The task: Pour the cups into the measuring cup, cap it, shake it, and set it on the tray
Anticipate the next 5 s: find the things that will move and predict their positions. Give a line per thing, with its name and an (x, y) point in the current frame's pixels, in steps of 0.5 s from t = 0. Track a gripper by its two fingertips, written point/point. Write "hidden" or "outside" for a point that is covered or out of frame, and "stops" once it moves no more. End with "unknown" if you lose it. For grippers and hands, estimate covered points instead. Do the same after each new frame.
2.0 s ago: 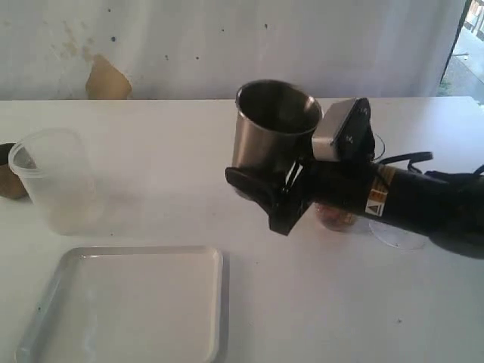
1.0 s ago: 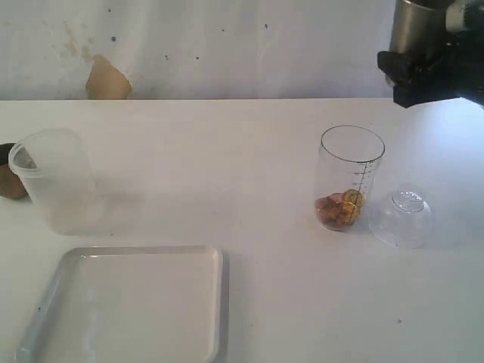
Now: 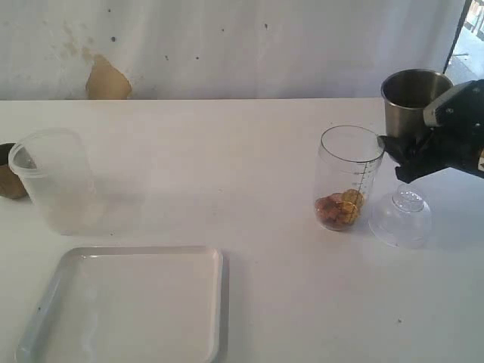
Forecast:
steel cup: (414, 116) (411, 108) (409, 102) (407, 101) (405, 100) stops
robot's right gripper: (380, 139)/(413, 115) (382, 131)/(414, 98) (387, 129)/(414, 91) (387, 126)/(413, 86) (389, 123)/(412, 80) (390, 123)/(411, 80) (390, 123)/(411, 79) (391, 120)/(410, 75) (392, 117)/(410, 72) stops

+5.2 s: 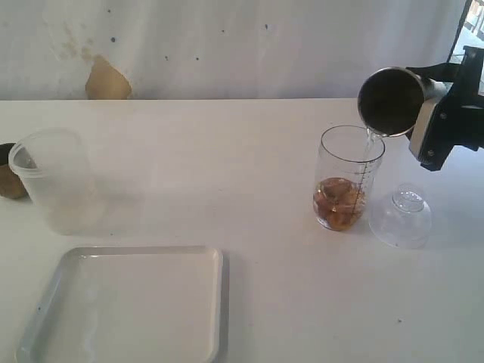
steel cup: (402, 101) (399, 99) (400, 87) (378, 78) (299, 87) (220, 95) (169, 138) (164, 166) (166, 185) stops
robot's right gripper: (394, 115)/(409, 70) (389, 114)/(403, 68) (389, 108)/(404, 63) (384, 83)/(423, 64) (332, 21)/(369, 13) (184, 90)/(222, 69) (146, 170)/(178, 143) (137, 193)/(166, 165) (148, 213)/(175, 183) (147, 209)/(174, 180) (146, 217)/(173, 188)

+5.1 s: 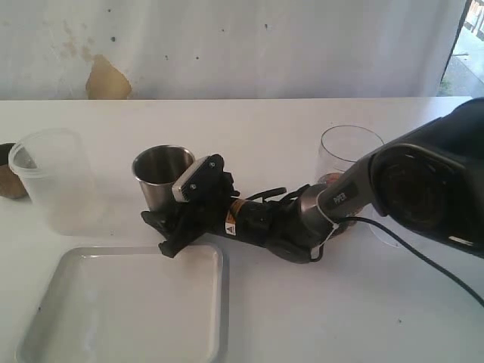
robot's right gripper: (146, 217)/(173, 188) (143, 223)/(178, 188) (136, 202)/(173, 165) (140, 211)/(180, 169) (132, 206)/(172, 161) (132, 204)/(172, 160) (127, 178)/(170, 134) (114, 95)/(172, 54) (304, 68)/(353, 46) (433, 92)/outside (420, 178)/(464, 179)

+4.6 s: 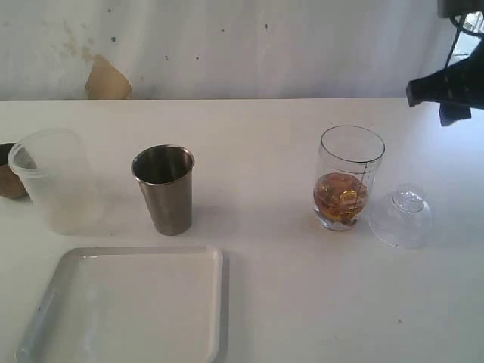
robot's right gripper: (441, 112)/outside (414, 184)/(456, 184) (394, 189)/(436, 189) (391, 196)/(431, 197) (393, 194)/(430, 193) (406, 185)/(442, 177) (409, 204)/(438, 188) (403, 206)/(431, 188) (397, 212)/(425, 195) (395, 207)/(421, 191) (397, 209)/(419, 196)

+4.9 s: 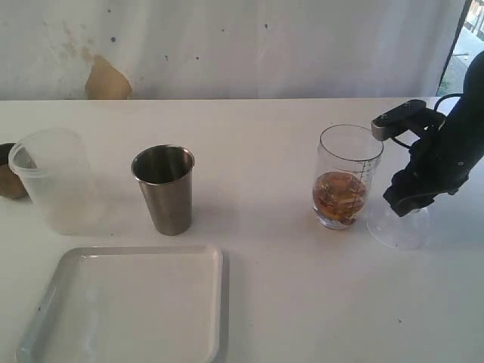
clear dome lid: (399, 219) (406, 214) (451, 141) (398, 119) (363, 117) (355, 119) (358, 119) (358, 124) (352, 132) stops
robot's right gripper: (396, 210)/(420, 195) (405, 205)/(426, 191) (451, 127)/(481, 115) (393, 98)/(426, 90) (357, 103)/(388, 96) (350, 105)/(380, 98) (354, 105)/(385, 97) (354, 110)/(386, 103) (346, 118)/(376, 112) (336, 124)/(382, 115) (340, 122)/(379, 113)

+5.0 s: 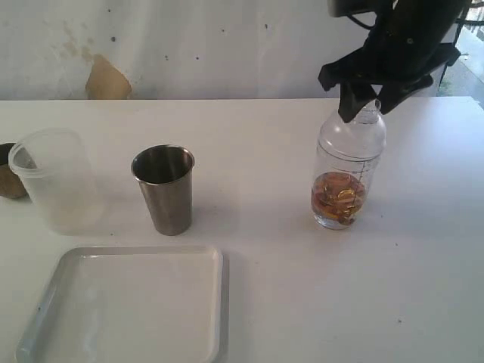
robot's right gripper: (341, 120)/(378, 111) (360, 87)/(371, 85) (361, 100)/(361, 100) (357, 110)/(357, 110) (354, 114)/(354, 114) (353, 115)/(353, 115) (350, 110)/(362, 107) (352, 81)/(366, 78) (327, 66)/(397, 43) (323, 47)/(400, 30) (331, 157)/(407, 133)

